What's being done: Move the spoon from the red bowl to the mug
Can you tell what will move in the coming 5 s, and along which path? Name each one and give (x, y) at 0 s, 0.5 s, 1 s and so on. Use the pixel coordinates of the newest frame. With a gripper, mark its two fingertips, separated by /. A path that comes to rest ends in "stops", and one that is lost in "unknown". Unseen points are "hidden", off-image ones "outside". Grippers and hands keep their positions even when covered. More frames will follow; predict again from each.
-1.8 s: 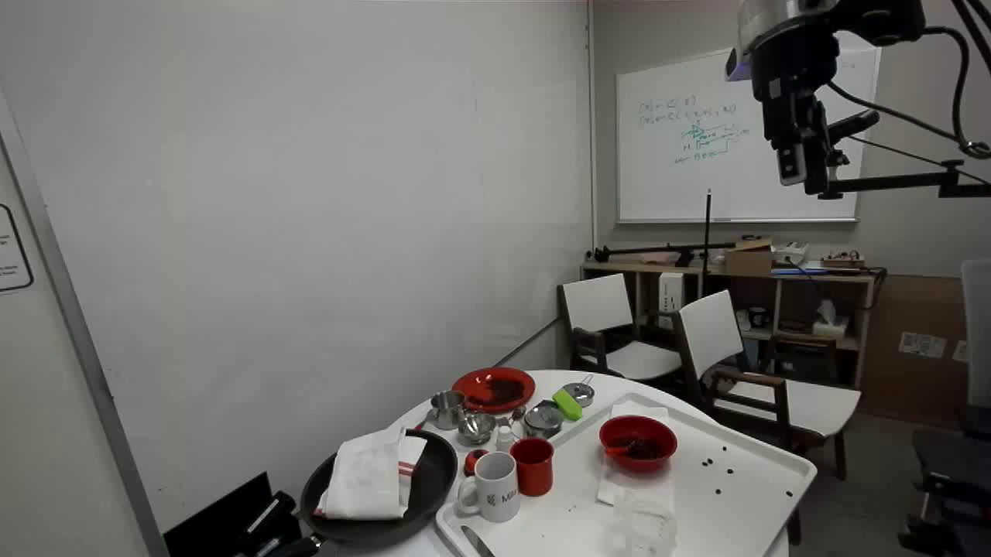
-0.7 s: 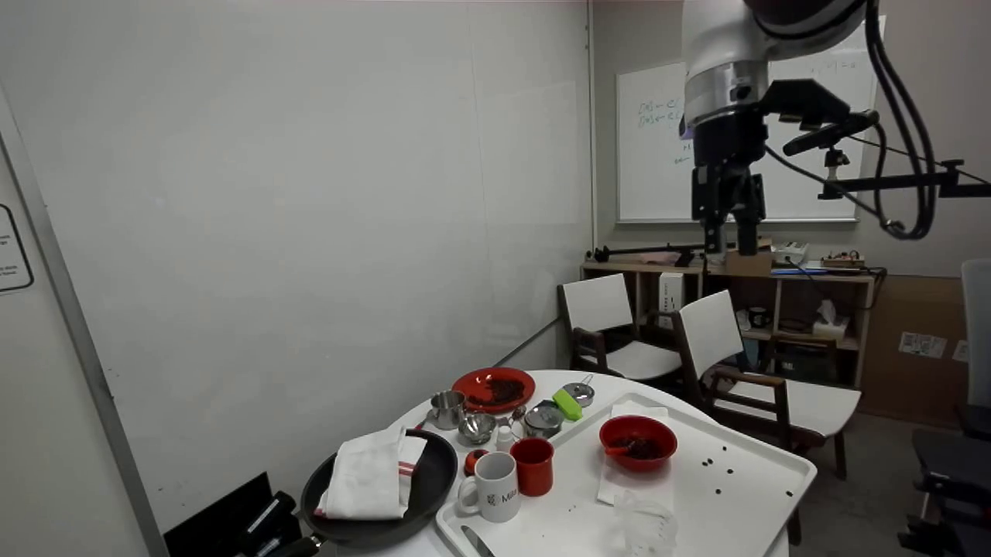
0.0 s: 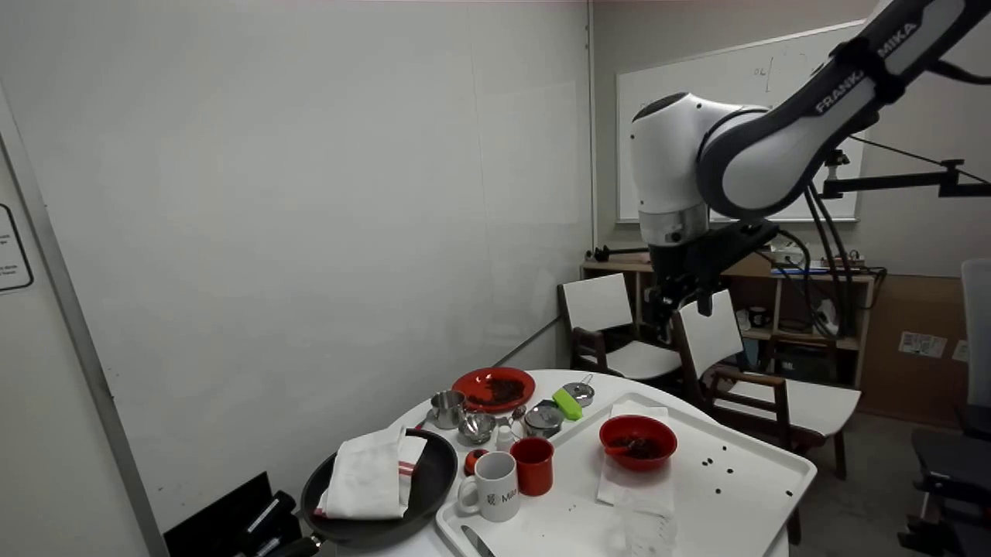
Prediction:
gripper: (702, 315)/(665, 340) (707, 333)/(669, 359) (711, 322)/(676, 353) (677, 335)/(652, 370) (650, 353)/(635, 389) (638, 380)/(630, 419) (627, 394)/(623, 437) (629, 398)/(626, 441) (630, 402)/(625, 444) (638, 412)/(629, 456) (622, 408)/(611, 450)

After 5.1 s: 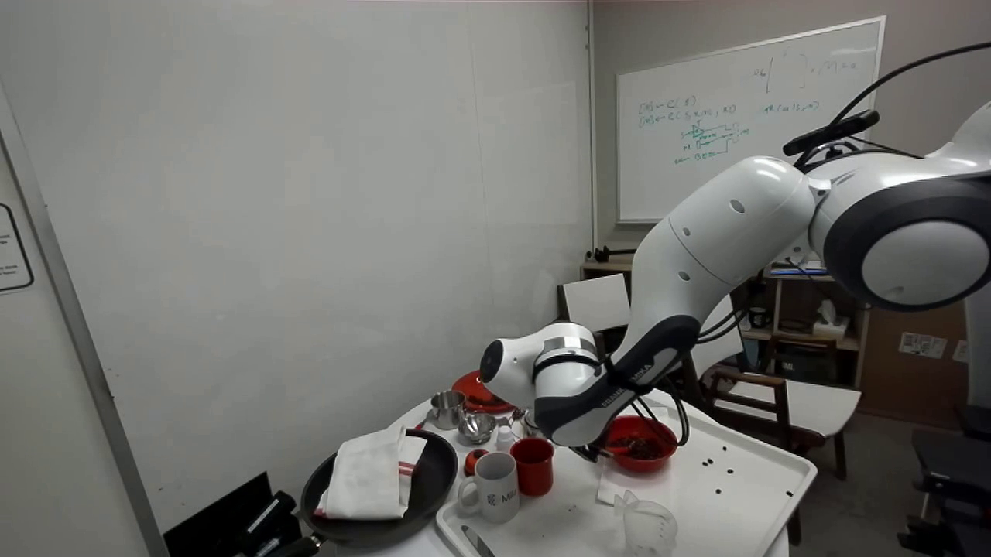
red-handled spoon: (618, 450) (618, 450) (618, 450) (618, 450) (618, 450) (618, 449) (614, 438) (604, 412) (601, 400) (604, 403) (613, 404)
gripper: (620, 407)/(609, 450) (616, 412)/(605, 455) (609, 416)/(598, 458) (613, 417)/(603, 458) (615, 427)/(610, 451) (614, 435)/(613, 442) (604, 423)/(602, 430) (590, 393)/(587, 400) (594, 388)/(591, 394) (594, 391)/(591, 397) (605, 391)/(601, 397)

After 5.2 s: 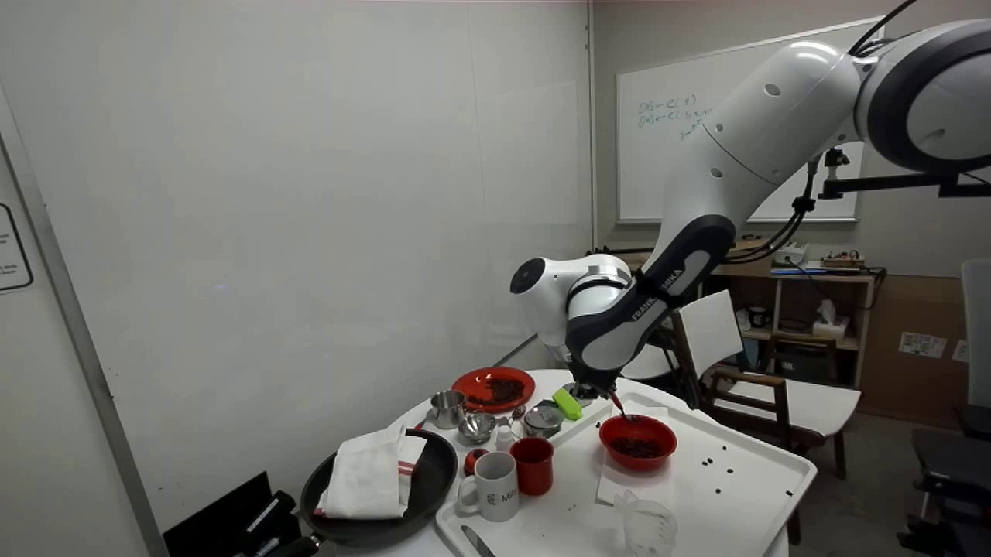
red-handled spoon: (618, 404) (617, 408) (616, 407) (602, 391) (577, 384) (567, 414) (558, 422) (549, 418) (542, 421) (544, 434) (547, 445)
gripper: (611, 390)/(607, 396) (611, 392)/(607, 398) (609, 391)/(605, 396) (601, 378)/(597, 384) (566, 364)/(562, 370) (560, 386)/(556, 392) (567, 410)/(564, 416) (554, 399)/(551, 404) (538, 396)/(536, 401) (546, 411)/(544, 416) (541, 413)/(539, 419)

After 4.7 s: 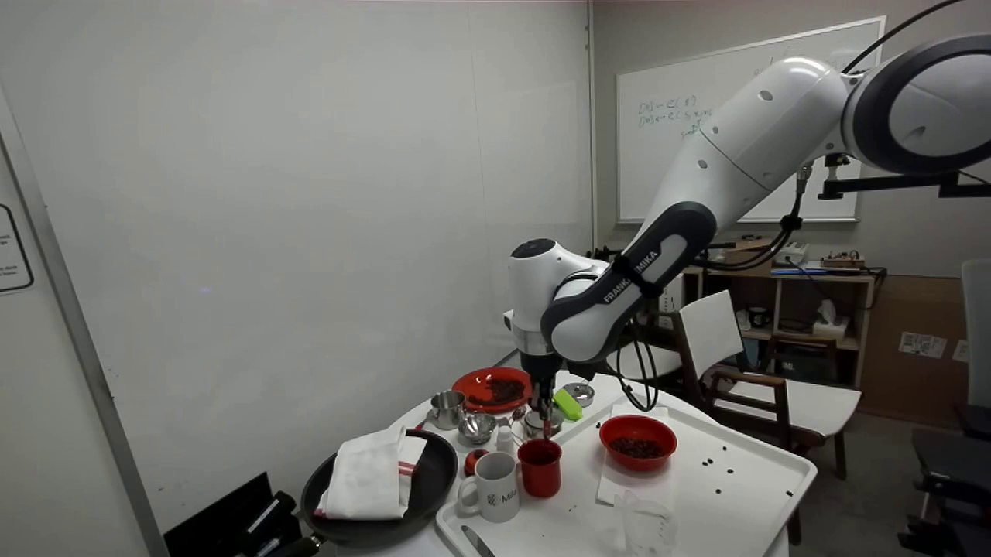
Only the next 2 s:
red-handled spoon: (547, 439) (547, 448) (548, 456) stops
gripper: (546, 413)/(544, 418) (542, 419)/(541, 425) (546, 432)/(545, 438) (547, 429)/(544, 450) (542, 414)/(535, 449)

